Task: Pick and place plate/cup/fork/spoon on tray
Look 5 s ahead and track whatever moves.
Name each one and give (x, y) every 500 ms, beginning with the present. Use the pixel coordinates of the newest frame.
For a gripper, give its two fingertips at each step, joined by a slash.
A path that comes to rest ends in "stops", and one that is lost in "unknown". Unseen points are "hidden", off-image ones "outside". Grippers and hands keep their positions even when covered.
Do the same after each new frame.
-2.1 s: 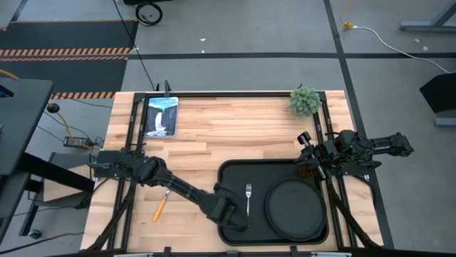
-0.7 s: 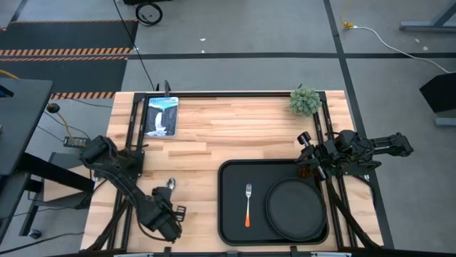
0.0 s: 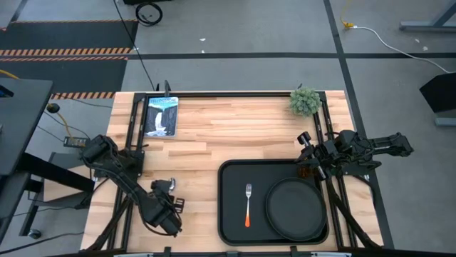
spoon with light orange handle: (163, 201) (163, 201) (163, 201) (169, 198) (186, 192) (219, 197) (236, 201) (239, 203) stops
left gripper: (173, 208)/(157, 203) (169, 207)/(158, 203) (165, 205)/(159, 203) (170, 202)/(165, 201) (187, 197)/(183, 196) (220, 202)/(216, 202) (238, 205)/(233, 205) (241, 207)/(236, 207) (242, 209)/(234, 208) (244, 206)/(235, 205) (247, 201)/(238, 200)

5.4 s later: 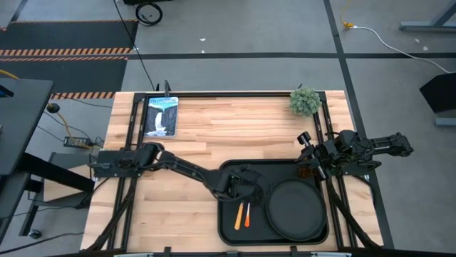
left gripper: (249, 198)/(240, 196) (249, 200)/(239, 198) (248, 202)/(238, 200) (247, 205)/(237, 203) (247, 207)/(238, 206) (246, 211)/(239, 209) (247, 214)/(241, 211) (249, 222)/(243, 220) (249, 226)/(244, 225) stops

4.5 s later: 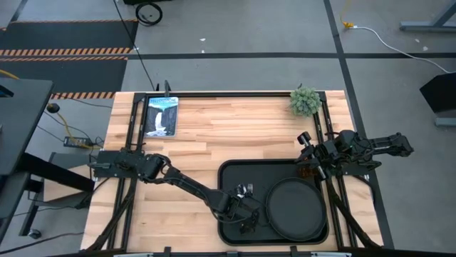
left gripper: (249, 226)/(244, 226) (250, 224)/(245, 224) (251, 224)/(246, 224) (251, 222)/(246, 222) (254, 219)/(248, 219) (254, 221)/(248, 221) (254, 213)/(247, 212) (257, 190)/(251, 189) (259, 184)/(254, 183) (244, 192)/(239, 192) (222, 219)/(217, 217)

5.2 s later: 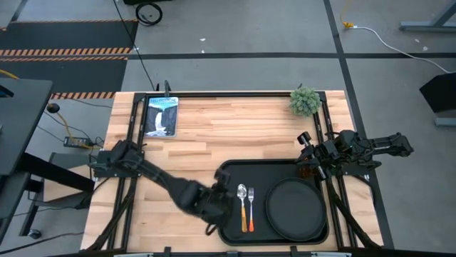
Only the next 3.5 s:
left gripper: (213, 229)/(209, 228) (181, 216)/(178, 215) (181, 193)/(179, 193) (177, 180)/(176, 182) (172, 183)/(171, 185) stops

